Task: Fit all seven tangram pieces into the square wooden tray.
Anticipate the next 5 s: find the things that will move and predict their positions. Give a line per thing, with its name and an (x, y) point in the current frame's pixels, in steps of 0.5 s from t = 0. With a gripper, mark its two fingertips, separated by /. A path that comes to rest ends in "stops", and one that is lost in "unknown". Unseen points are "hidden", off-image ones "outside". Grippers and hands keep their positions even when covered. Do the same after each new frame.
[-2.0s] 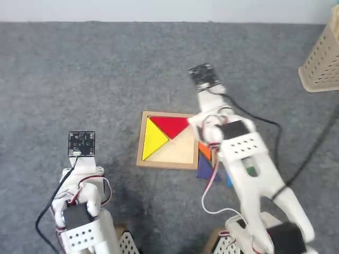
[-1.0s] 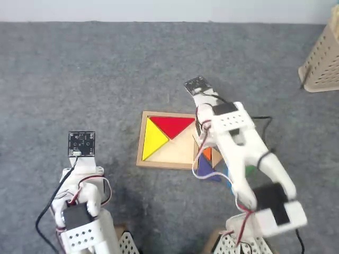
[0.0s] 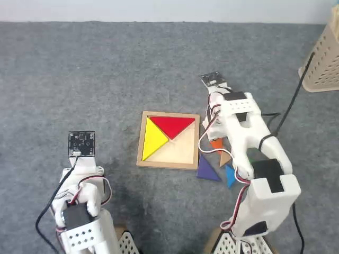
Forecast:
orange parallelogram piece: (215, 140) (215, 140) (218, 138) (199, 131) (184, 143) (186, 147) (188, 145) (188, 144) (189, 134) stops
right gripper: (211, 137)/(221, 133) (208, 135)/(220, 132) (212, 137)/(224, 134) (191, 131)/(202, 127) (177, 142)/(189, 138) (181, 140)/(193, 136) (186, 136)/(196, 133) (184, 138)/(194, 134) (189, 128)/(198, 124) (195, 124)/(204, 122) (207, 144)/(217, 141)

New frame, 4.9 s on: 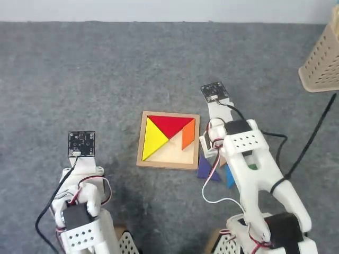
small tan triangle piece: (225, 158) (225, 158) (224, 159) (222, 159) (221, 160) (220, 155) hidden hidden (215, 147) stops
right gripper: (207, 144)/(217, 141) (207, 142)/(216, 140) (210, 146)/(220, 144) (214, 150)/(224, 148) (218, 154)/(228, 152) (216, 148)/(226, 145) (214, 146)/(224, 144) (213, 149)/(223, 146) (213, 149)/(223, 146) (215, 148)/(224, 145) (216, 147)/(226, 144)

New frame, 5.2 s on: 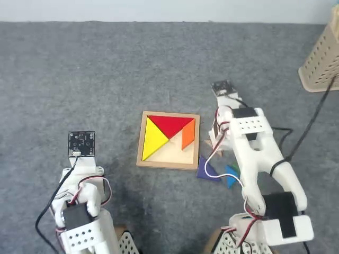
small tan triangle piece: (216, 147) (216, 147) (216, 147) (217, 146) hidden hidden hidden (219, 157) (193, 144) (176, 140) (176, 145)
right gripper: (217, 146)/(226, 143) (207, 144)/(219, 139) (210, 145)/(221, 140) (213, 141)/(224, 135) (211, 149)/(221, 142) (208, 156)/(219, 149) (209, 160)/(219, 154) (212, 159)/(222, 154) (193, 143)/(203, 138) (179, 132)/(189, 129) (172, 137)/(183, 133)

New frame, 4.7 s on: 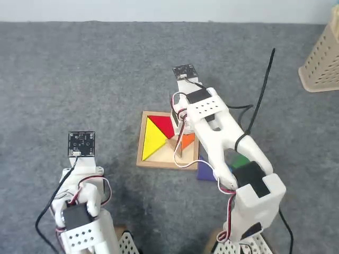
right gripper: (179, 133)/(189, 130) (168, 140)/(178, 135) (162, 148)/(171, 142) (164, 155)/(171, 148) (172, 150)/(179, 144) (170, 152)/(176, 146) (168, 155)/(174, 147) (171, 156)/(176, 149) (174, 144)/(179, 139) (170, 140)/(175, 134) (164, 147)/(169, 141)

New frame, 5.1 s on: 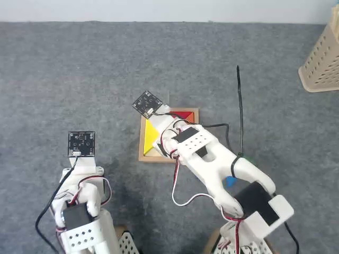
small tan triangle piece: hidden hidden (169, 148) (170, 147) (171, 144) hidden hidden (180, 134) stops
right gripper: (163, 149)/(168, 143) (161, 155)/(165, 148) (171, 152)/(174, 146) (175, 152)/(179, 146) (176, 140)/(181, 135) (173, 138)/(178, 133) (173, 139)/(179, 134) (182, 133)/(188, 128) (186, 137)/(192, 133) (190, 141)/(197, 137) (194, 146)/(201, 142)

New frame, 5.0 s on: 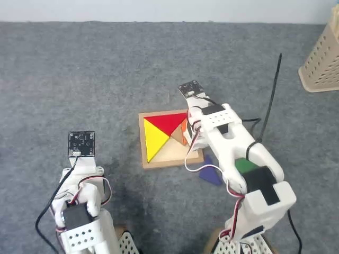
orange parallelogram piece: (188, 129) (194, 130) (196, 130) (196, 130) (196, 130) (196, 130) (196, 130) hidden hidden hidden hidden
small tan triangle piece: (179, 135) (185, 137) (187, 137) (187, 137) (187, 137) (187, 137) (187, 137) hidden hidden hidden hidden
green square piece: (244, 164) (244, 164) (244, 164) (245, 162) (245, 158) (246, 155) (246, 156) (231, 154) (206, 151) (184, 150) (183, 150)
square wooden tray: (171, 139) (177, 141) (180, 142) stops
large red triangle piece: (168, 122) (173, 125) stops
large yellow triangle piece: (155, 139) (161, 143) (164, 144) stops
right gripper: (194, 146)/(201, 142) (211, 145)/(220, 141) (229, 152)/(241, 145) (236, 156)/(251, 147) (237, 155)/(254, 146) (237, 154)/(256, 145) (236, 159)/(255, 147) (221, 159)/(239, 146) (198, 156)/(214, 142) (176, 155)/(191, 141) (175, 156)/(190, 141)

